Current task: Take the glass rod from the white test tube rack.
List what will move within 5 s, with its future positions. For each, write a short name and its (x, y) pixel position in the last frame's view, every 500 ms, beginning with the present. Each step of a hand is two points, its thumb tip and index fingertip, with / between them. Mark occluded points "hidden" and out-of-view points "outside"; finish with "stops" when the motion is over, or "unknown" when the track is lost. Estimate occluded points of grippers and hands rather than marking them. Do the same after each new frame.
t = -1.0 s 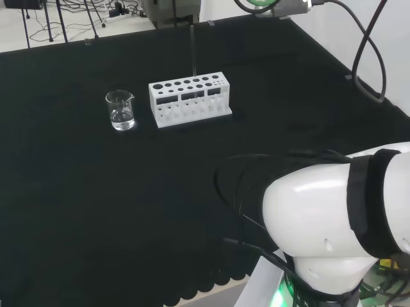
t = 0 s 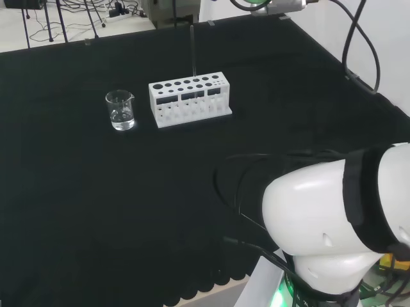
five-fingered robot hand: outside outside outside outside outside outside (192, 27)/(196, 19) (191, 29)/(194, 22) (191, 33)/(191, 26) (190, 36)/(187, 30) (191, 39)/(188, 32)

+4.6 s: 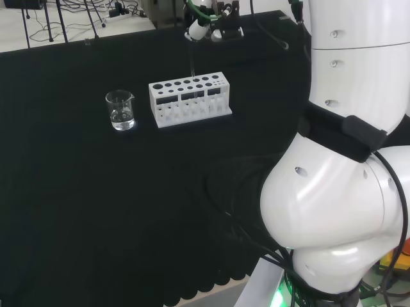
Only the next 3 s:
clear glass rod: (192, 66) (193, 66) (194, 62) (195, 49) (197, 40) (197, 35) (195, 30)
five-fingered robot hand: (190, 37)/(186, 31) (192, 39)/(188, 33) (193, 37)/(189, 31) (196, 22)/(192, 16) (199, 11)/(194, 6) (200, 5)/(195, 3) (199, 0)/(194, 0)

